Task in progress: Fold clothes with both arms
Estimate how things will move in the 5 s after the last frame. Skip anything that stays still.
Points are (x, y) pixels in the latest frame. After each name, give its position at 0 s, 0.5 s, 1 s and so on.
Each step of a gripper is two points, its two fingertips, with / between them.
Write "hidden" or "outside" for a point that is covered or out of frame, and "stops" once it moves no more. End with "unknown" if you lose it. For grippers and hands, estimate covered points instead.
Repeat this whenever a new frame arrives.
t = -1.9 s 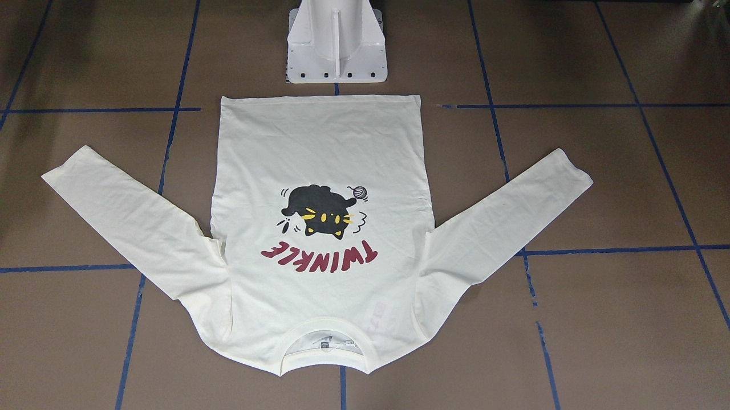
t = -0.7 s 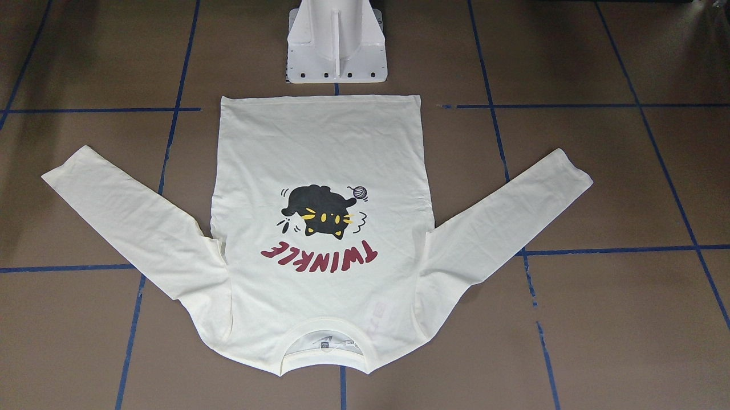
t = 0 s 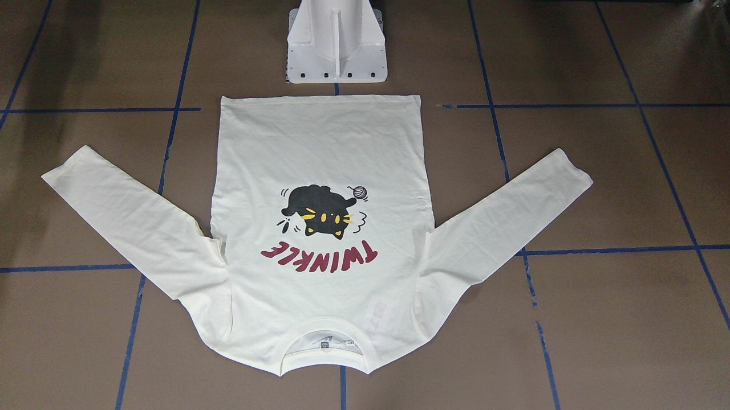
white long-sleeve shirt: (322, 232) (322, 232) (322, 232) (322, 232) (322, 232) (322, 232) (325, 232) (337, 234) (347, 235) stops
robot's left gripper: outside outside outside outside outside outside outside outside outside/(729, 104) outside/(728, 103) outside/(705, 110)
robot's right gripper: outside (43, 176)/(7, 180) (54, 177)/(25, 180) (57, 177)/(31, 179) (54, 178)/(37, 179) (51, 178)/(51, 178) (88, 170)/(88, 170) (221, 179)/(221, 179) (370, 182)/(370, 182) (433, 189)/(433, 189) (461, 187)/(433, 187)

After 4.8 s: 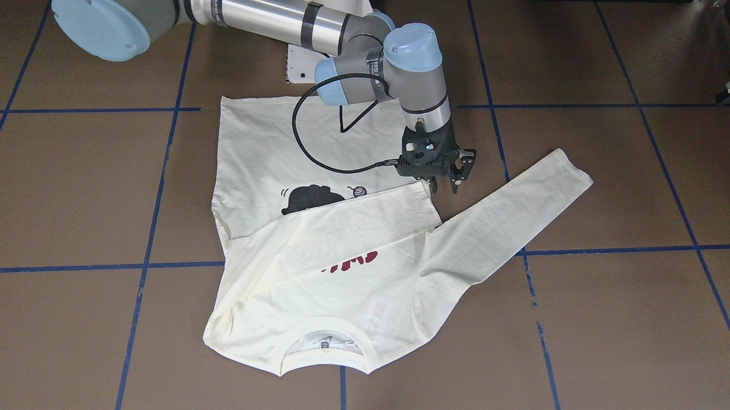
white long-sleeve shirt: (351, 236) (351, 236) (351, 236) (351, 236) (351, 236) (351, 236) (351, 236) (347, 236) (344, 237) (338, 236) (331, 236)
robot's left gripper: outside/(722, 104) (713, 142)/(676, 131) (656, 170)/(622, 167) (615, 178)/(585, 177) (607, 185)/(580, 184) (599, 184)/(575, 183) (595, 184)/(575, 183) (579, 180)/(578, 180) (513, 169)/(513, 169) (350, 186)/(349, 186) (237, 201)/(236, 201)
robot's right gripper: (451, 191)/(439, 191) (430, 188)/(391, 187) (320, 228)/(281, 222) (218, 220)/(178, 219) (162, 204)/(121, 207) (158, 200)/(117, 204) (157, 199)/(116, 203) (155, 199)/(114, 202) (116, 192)/(75, 197) (66, 183)/(25, 189) (47, 172)/(7, 180)

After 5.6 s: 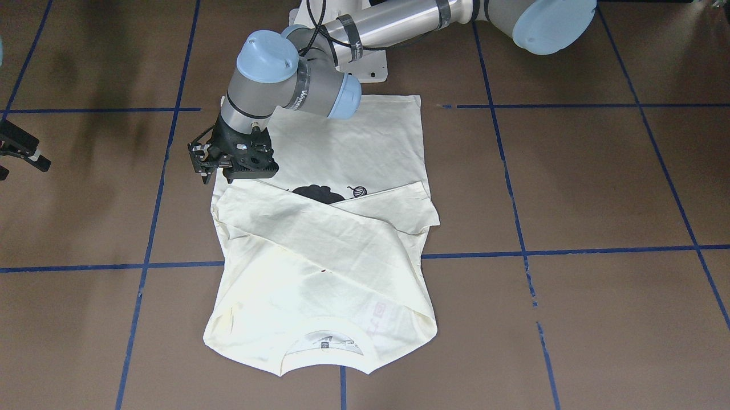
robot's left gripper: (222, 183)/(208, 183) (275, 181)/(236, 182) (363, 168)/(334, 166) (390, 171)/(365, 170) (398, 171)/(368, 171) (399, 172)/(368, 172) (399, 171)/(368, 172) (399, 172)/(368, 172) (398, 171)/(368, 171) (398, 169)/(367, 169) (417, 158)/(387, 157)
robot's right gripper: (48, 169)/(9, 177) (101, 167)/(64, 173) (235, 137)/(202, 138) (267, 114)/(239, 112) (255, 109)/(228, 102) (245, 104)/(219, 96) (241, 104)/(218, 97) (233, 105)/(221, 101) (227, 104)/(226, 103) (232, 100)/(232, 99) (234, 92)/(234, 92)

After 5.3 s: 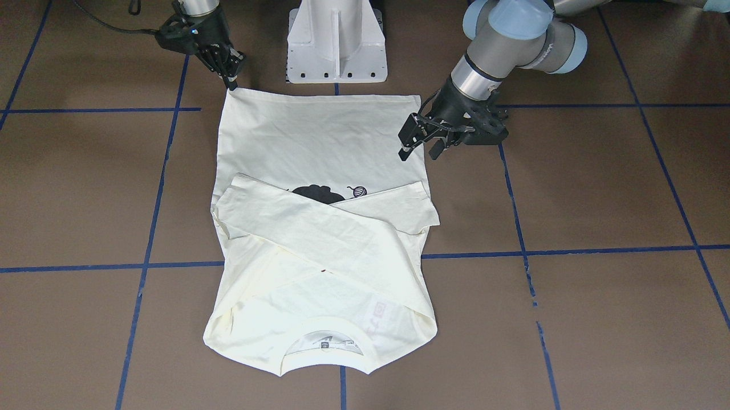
white long-sleeve shirt: (323, 232) (323, 232) (323, 232) (323, 232) (323, 232) (325, 228) (327, 223) (328, 214) (330, 216) (330, 239) (330, 250)
robot's left gripper: (434, 158)/(407, 161) (426, 122)/(403, 131) (425, 102)/(407, 112) (423, 97)/(406, 106) (425, 98)/(410, 106) (420, 99)/(414, 102) (415, 90)/(414, 90) (415, 63)/(414, 63) (414, 105)/(413, 105) (422, 188)/(421, 188) (434, 246)/(433, 246)
robot's right gripper: (233, 90)/(232, 90) (235, 90)/(234, 90) (234, 91)/(234, 91) (234, 91)/(234, 91) (234, 91)/(233, 91) (235, 90)/(234, 89) (235, 86)/(235, 86) (233, 63)/(232, 62) (242, 97)/(242, 97) (241, 169)/(240, 169) (216, 233)/(216, 233)

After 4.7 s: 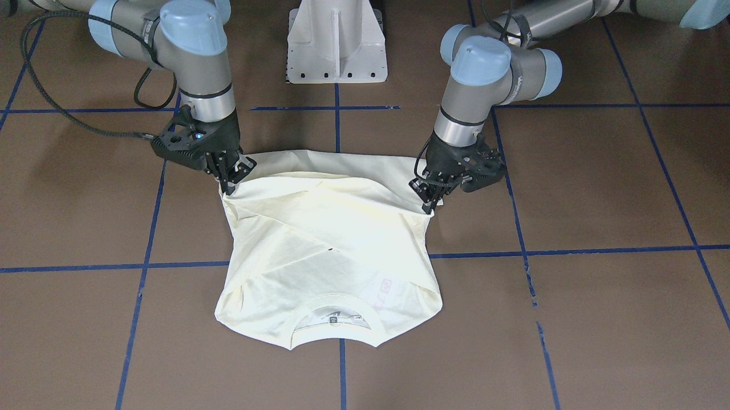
robot's left gripper: (427, 211)/(426, 211) (439, 255)/(438, 255) (451, 269)/(450, 269) (450, 278)/(449, 278) (452, 282)/(444, 284) (464, 284)/(445, 290) (465, 271)/(447, 275) (467, 265)/(448, 269) stops
robot's right gripper: (231, 191)/(231, 191) (217, 249)/(216, 249) (213, 272)/(212, 272) (212, 283)/(212, 282) (214, 294)/(211, 292) (222, 292)/(207, 286) (220, 239)/(197, 230) (227, 209)/(203, 196) (228, 201)/(206, 189) (227, 196)/(214, 189) (224, 189)/(223, 189)

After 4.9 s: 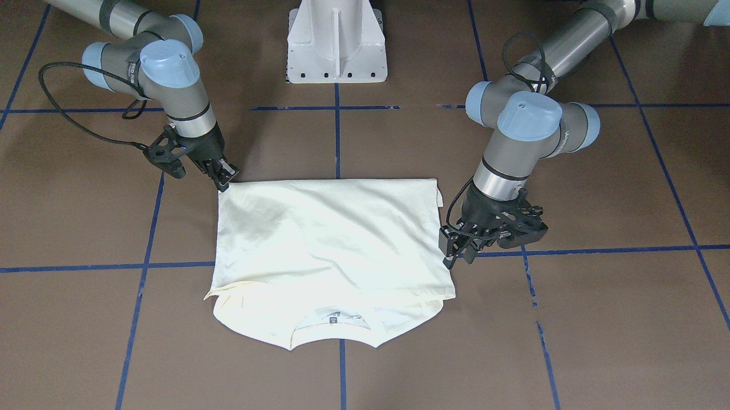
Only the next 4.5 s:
white long-sleeve shirt: (331, 260) (287, 191) (257, 141) (254, 129) (254, 129) (254, 129) (254, 129) (258, 133) (282, 163) (301, 186)
robot's left gripper: (466, 264)/(447, 269) (445, 252)/(425, 255) (415, 230)/(395, 229) (399, 167)/(369, 165) (376, 139)/(349, 144) (371, 139)/(347, 143) (370, 142)/(350, 146) (365, 145)/(357, 147) (374, 165)/(373, 166) (394, 265)/(392, 265)
robot's right gripper: (224, 190)/(224, 190) (215, 127)/(215, 127) (228, 21)/(227, 21) (237, 38)/(215, 31) (219, 102)/(191, 90) (199, 140)/(172, 127) (200, 145)/(172, 131) (201, 148)/(174, 134) (199, 152)/(172, 138) (208, 151)/(180, 140)

